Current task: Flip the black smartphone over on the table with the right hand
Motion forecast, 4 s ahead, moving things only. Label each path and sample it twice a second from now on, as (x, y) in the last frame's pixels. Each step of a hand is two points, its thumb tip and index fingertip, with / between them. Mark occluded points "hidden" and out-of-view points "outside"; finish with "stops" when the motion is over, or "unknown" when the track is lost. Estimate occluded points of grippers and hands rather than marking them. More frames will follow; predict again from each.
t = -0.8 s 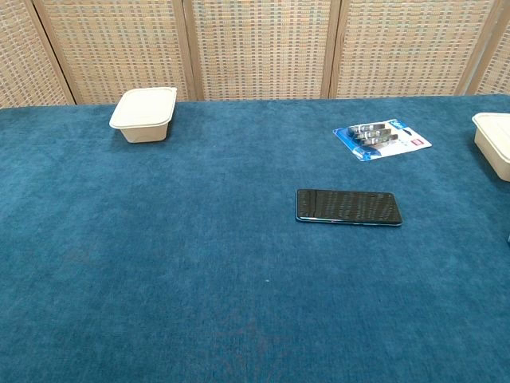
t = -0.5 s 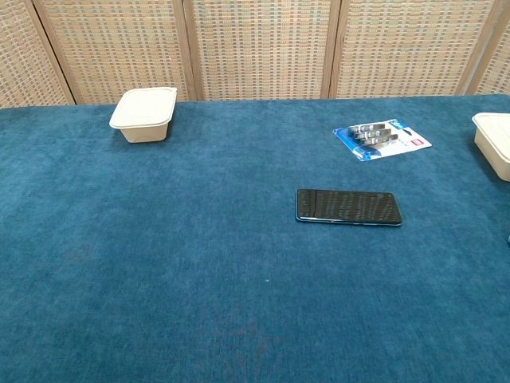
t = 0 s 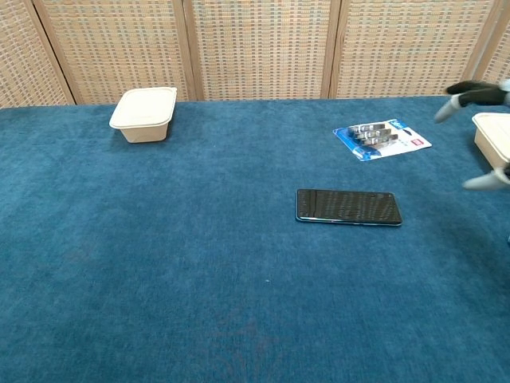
black smartphone with blue back: (348, 207) (348, 207) (348, 207) (348, 207) (348, 208) (334, 201) (318, 179) (347, 181) (392, 197)
right robot hand: (465, 185)/(436, 120) (362, 203)/(347, 152) (320, 217)/(311, 173) (320, 225)/(313, 186) (320, 228)/(314, 191) (309, 218)/(301, 178) (309, 186)/(309, 136) (389, 173)/(389, 112) (489, 177)/(482, 110)

